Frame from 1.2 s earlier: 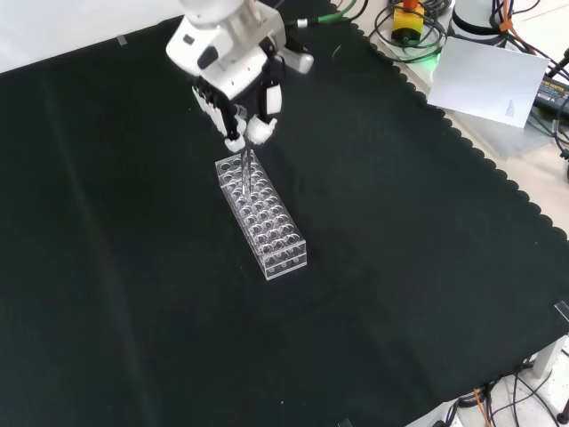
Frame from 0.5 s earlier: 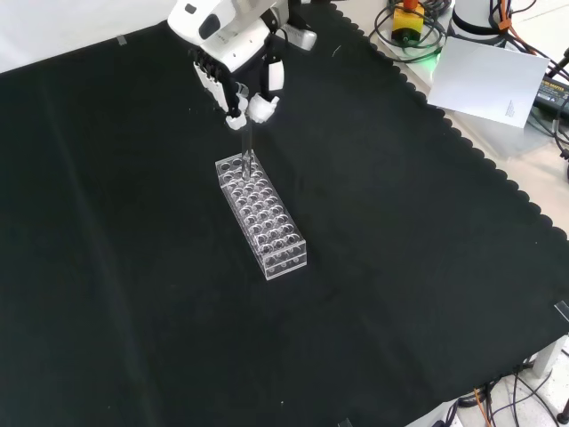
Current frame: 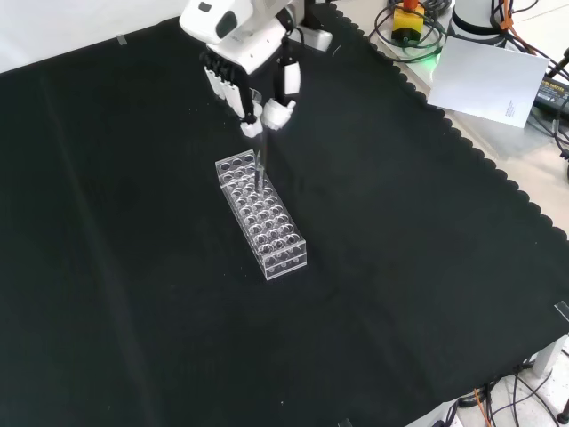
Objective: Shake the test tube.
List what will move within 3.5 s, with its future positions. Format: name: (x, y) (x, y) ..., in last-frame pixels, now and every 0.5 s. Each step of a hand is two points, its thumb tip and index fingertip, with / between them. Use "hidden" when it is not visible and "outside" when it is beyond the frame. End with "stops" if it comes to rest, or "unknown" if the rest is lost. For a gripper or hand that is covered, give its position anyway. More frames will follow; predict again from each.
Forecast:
clear test tube: (260, 142) (263, 141) (242, 106) (224, 77) (241, 106) (260, 132) (253, 122) (245, 112)
white robot hand: (270, 119)/(253, 131) (273, 117)/(257, 129) (252, 86)/(235, 95) (235, 61)/(217, 67) (252, 85)/(235, 95) (271, 110)/(254, 122) (263, 103)/(247, 115) (255, 94)/(238, 105)

